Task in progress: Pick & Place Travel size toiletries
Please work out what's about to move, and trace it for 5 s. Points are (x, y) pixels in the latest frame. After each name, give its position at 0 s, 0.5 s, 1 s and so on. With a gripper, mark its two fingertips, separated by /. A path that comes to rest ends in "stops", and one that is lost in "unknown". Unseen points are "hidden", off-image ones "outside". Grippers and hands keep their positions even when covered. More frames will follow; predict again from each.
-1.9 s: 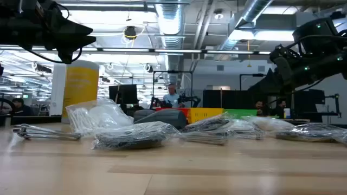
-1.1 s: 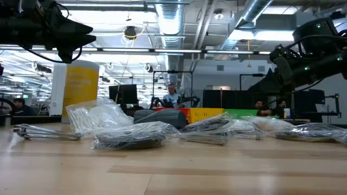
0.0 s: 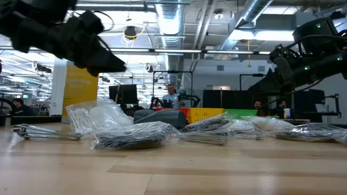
gray toiletry tube: (155, 118) (155, 118) (155, 118) (155, 118) (155, 118) (155, 118) (155, 118) (155, 118) (155, 118) (155, 118) (165, 91)
clear bag of cotton swabs: (99, 118) (99, 118) (99, 118) (99, 118) (97, 119) (96, 120) (94, 121) stops
robot's left gripper: (128, 70)/(127, 67) (149, 91)/(149, 91) (150, 93)/(149, 93) (155, 106)/(155, 106) (152, 117)/(150, 119) (152, 118)/(149, 120) (152, 118)/(149, 120) (152, 125)/(150, 128) (154, 124)/(152, 126) (154, 124)/(152, 126) (161, 97)/(160, 97)

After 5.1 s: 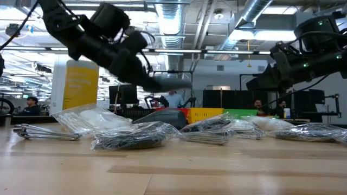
gray toiletry tube: (167, 84) (171, 56) (173, 34) (174, 22) (175, 17) (174, 15) (172, 12) stops
robot's left gripper: (162, 87)/(161, 87) (165, 57)/(164, 52) (169, 38)/(168, 31) (170, 30)/(169, 23) (171, 27)/(169, 19) (171, 25)/(169, 16) (171, 23)/(169, 14) (171, 22)/(169, 13) stops
robot's right gripper: (245, 86)/(246, 88) (240, 61)/(240, 65) (216, 33)/(216, 37) (196, 20)/(196, 28) (191, 11)/(193, 24) (173, 4)/(177, 16) outside/(162, 11) outside/(162, 10) (158, 2)/(162, 9) stops

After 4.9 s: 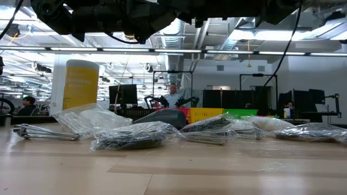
gray toiletry tube: (172, 10) (172, 14) (180, 25) (191, 49) (207, 71) (222, 87) (230, 94) (231, 101) (232, 107) stops
robot's left gripper: (171, 21)/(168, 10) (171, 26)/(169, 15) (170, 33)/(169, 23) (169, 42)/(167, 33) stops
robot's right gripper: (158, 3)/(161, 10) (159, 7)/(162, 14) (171, 17)/(174, 23) (181, 49)/(184, 53) (198, 75)/(203, 77) (213, 87)/(220, 88) (219, 93)/(227, 94) (221, 106)/(228, 106) stops

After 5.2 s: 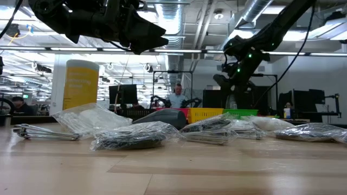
bag of white cotton pads: (266, 125) (266, 125) (266, 125) (266, 125) (266, 125) (266, 125) (263, 122) (259, 119) (255, 116) (233, 97) (212, 79)
robot's right gripper: (219, 99)/(228, 100) (220, 85)/(228, 87) (224, 88)/(231, 90) (237, 97)/(244, 100) (243, 111)/(251, 113) (244, 114)/(251, 117) (245, 130)/(253, 130) (244, 126)/(244, 126) (235, 118)/(235, 118) (208, 89)/(208, 89) (195, 74)/(195, 74)

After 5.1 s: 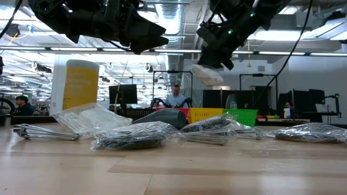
bag of white cotton pads: (207, 75) (203, 79) (198, 92) (197, 97) (202, 98) (203, 100) (203, 107) (203, 109) stops
robot's right gripper: (194, 74)/(194, 74) (196, 75)/(196, 75) (192, 89)/(192, 89) (193, 92)/(193, 92) (197, 93)/(197, 93) (198, 95)/(199, 94) (196, 95)/(200, 94) (194, 89)/(200, 88) (189, 88)/(194, 87) (191, 95)/(195, 94) (200, 99)/(203, 99)

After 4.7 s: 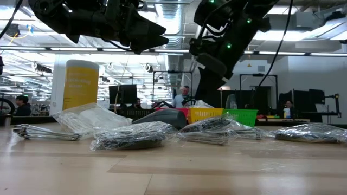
clear bag of black items: (207, 125) (207, 125) (207, 125) (207, 125) (207, 125) (207, 125) (203, 126) (200, 126) (197, 118) (194, 97) (190, 76)
robot's right gripper: (196, 100)/(200, 100) (206, 96)/(209, 96) (221, 79)/(221, 83) (234, 105)/(234, 107) (234, 119)/(234, 121) (231, 117)/(232, 119) (231, 120)/(231, 122) (221, 129)/(222, 130) (216, 123)/(216, 123) (212, 71)/(212, 71) (204, 64)/(204, 64)

